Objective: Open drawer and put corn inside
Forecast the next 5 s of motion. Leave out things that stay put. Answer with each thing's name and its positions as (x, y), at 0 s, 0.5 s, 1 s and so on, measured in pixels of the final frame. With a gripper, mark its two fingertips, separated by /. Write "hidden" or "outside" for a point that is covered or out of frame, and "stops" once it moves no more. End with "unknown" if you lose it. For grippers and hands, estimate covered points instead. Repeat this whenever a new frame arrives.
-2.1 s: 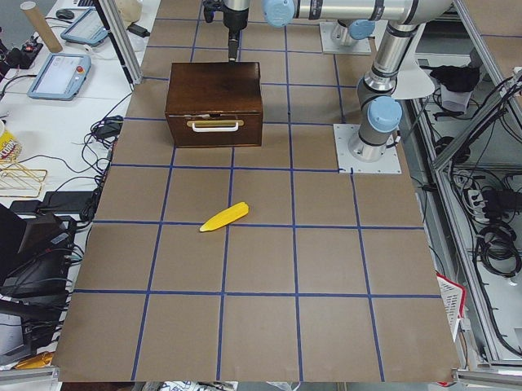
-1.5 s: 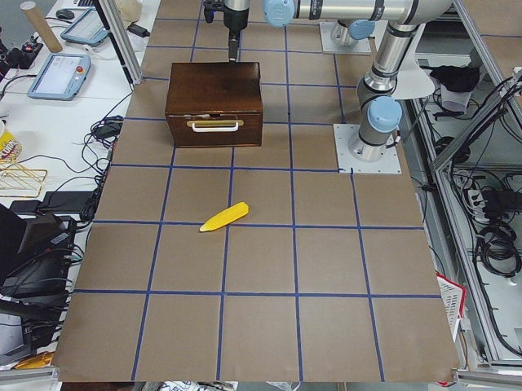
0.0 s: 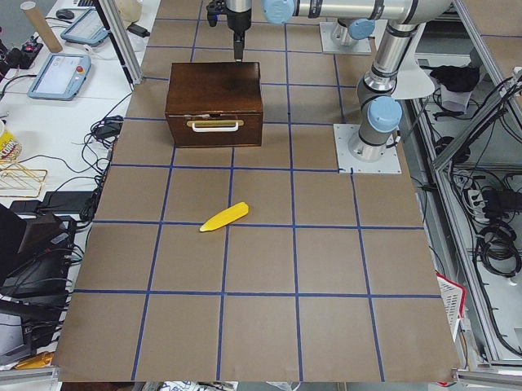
robot's left gripper: (239, 67)/(241, 51) (234, 76)/(234, 59) (227, 102)/(228, 83) (226, 127)/(226, 105) (220, 141)/(222, 119) (217, 144)/(219, 122) (217, 147)/(218, 125) stops

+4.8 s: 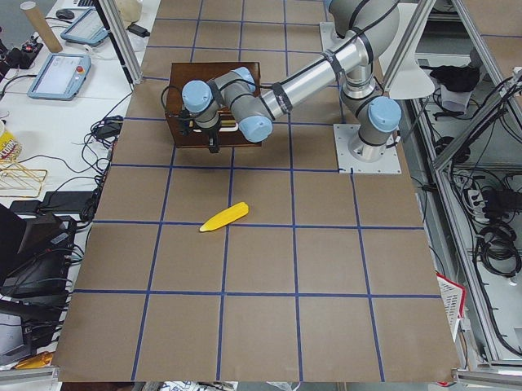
wooden drawer with white handle: (214, 108) (214, 110) (214, 112) (215, 116) (215, 121) (215, 126) stops
robot's left gripper: (217, 149)/(217, 127) (217, 151)/(216, 130) (214, 154)/(214, 132) (215, 161)/(214, 139) (216, 168)/(215, 146) (217, 173)/(216, 151) (218, 176)/(216, 153) (217, 175)/(216, 152) (215, 179)/(214, 156) (213, 200)/(212, 178) (220, 224)/(219, 201)

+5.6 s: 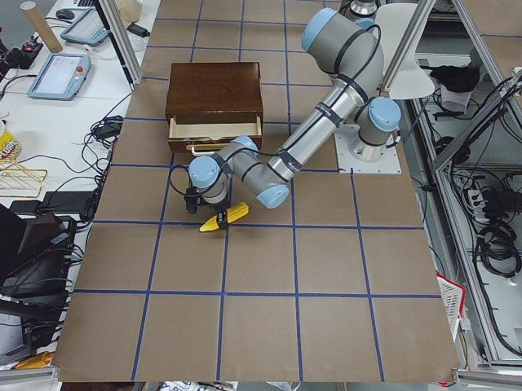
yellow corn cob: (225, 217) (225, 217) (224, 217) (223, 217) (216, 195) (210, 174) (209, 154) (208, 134) (207, 122) (208, 128) (209, 134)
robot's left gripper: (226, 225)/(224, 203) (225, 228)/(224, 208) (224, 224)/(223, 214) (222, 221)/(222, 215) (215, 211)/(215, 205) (207, 176)/(208, 171) (203, 143)/(205, 137) (202, 129)/(204, 124) (206, 126)/(207, 120) (209, 129)/(209, 123) (209, 136)/(212, 117)

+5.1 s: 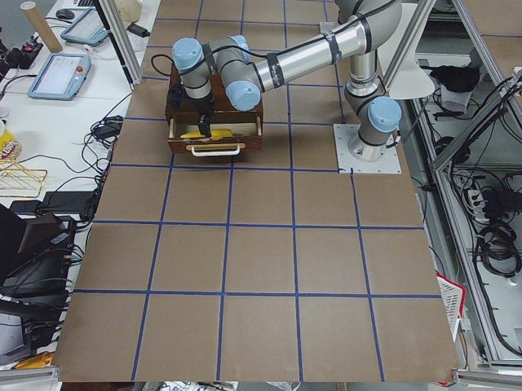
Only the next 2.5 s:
robot's left gripper: (210, 136)/(212, 117) (211, 121)/(214, 101) (219, 81)/(221, 63) (230, 58)/(234, 42) (237, 59)/(240, 43) (237, 57)/(240, 41)

